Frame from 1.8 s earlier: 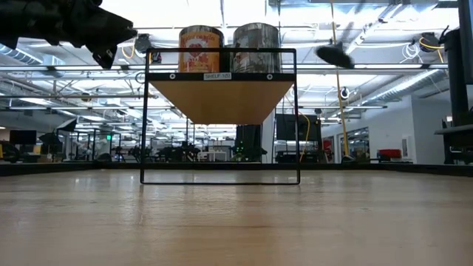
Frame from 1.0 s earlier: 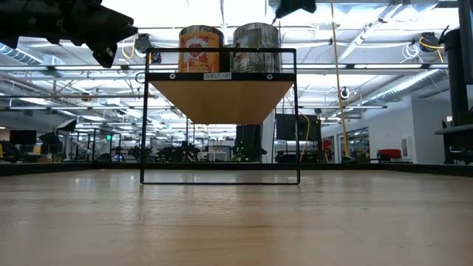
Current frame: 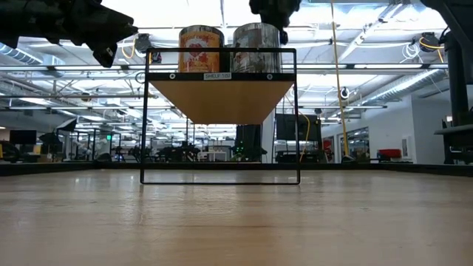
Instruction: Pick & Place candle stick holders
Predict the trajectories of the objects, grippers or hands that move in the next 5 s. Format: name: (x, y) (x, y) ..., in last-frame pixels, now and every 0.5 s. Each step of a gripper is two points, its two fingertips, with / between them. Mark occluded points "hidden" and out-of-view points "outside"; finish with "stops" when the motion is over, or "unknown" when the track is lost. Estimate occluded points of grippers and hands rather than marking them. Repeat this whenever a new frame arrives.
robot's right gripper: (255, 44)/(255, 45) (257, 49)/(257, 50) (257, 49)/(257, 50) (256, 50)/(256, 51) (256, 50)/(257, 51) (256, 50)/(256, 51) (253, 48)/(254, 51) (249, 51)/(249, 52) (243, 52)/(244, 53) stops

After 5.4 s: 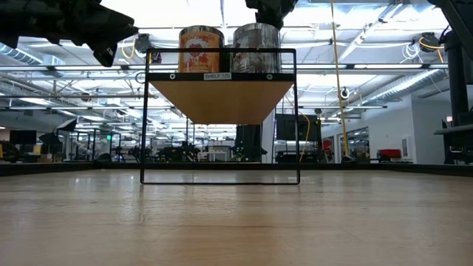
robot's right gripper: (248, 45)/(248, 46) (254, 48)/(254, 49) (257, 46)/(257, 46) (257, 45)/(258, 46) (255, 44)/(256, 45) (253, 43)/(253, 44) (250, 39)/(250, 40) (250, 38)/(250, 39) (248, 35)/(248, 35) (246, 34)/(246, 34) (244, 30)/(244, 31)

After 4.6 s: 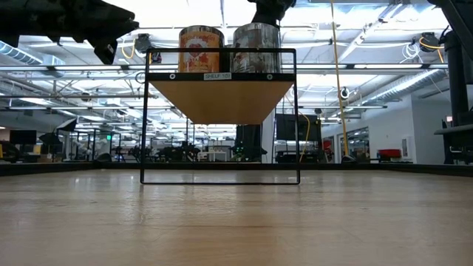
robot's right gripper: (246, 33)/(246, 34) (244, 30)/(244, 30) (245, 31)/(245, 31) (244, 29)/(244, 33) (244, 30)/(245, 33) (242, 28)/(242, 31) (235, 22)/(235, 25) (230, 23)/(230, 25) (227, 30)/(227, 32) (260, 22)/(260, 23) (294, 16)/(295, 18)

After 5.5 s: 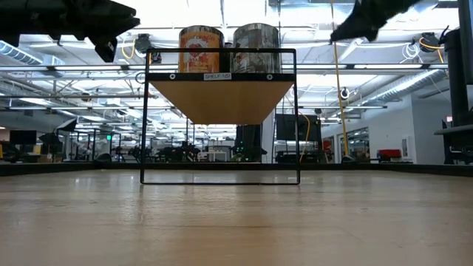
robot's left gripper: (139, 21)/(135, 13) (139, 19)/(135, 11) (140, 20)/(136, 13) (140, 22)/(136, 15) (129, 19)/(124, 13) (130, 40)/(126, 35) (118, 48)/(114, 43) (112, 55)/(106, 50) (111, 60)/(105, 55) stops
robot's right gripper: (328, 30)/(329, 32) (339, 46)/(339, 49) (359, 36)/(359, 40) (360, 44)/(358, 49) (367, 59)/(366, 63) (361, 71)/(361, 75) (363, 81)/(362, 85) (363, 83)/(363, 87) (362, 78)/(361, 81) stops

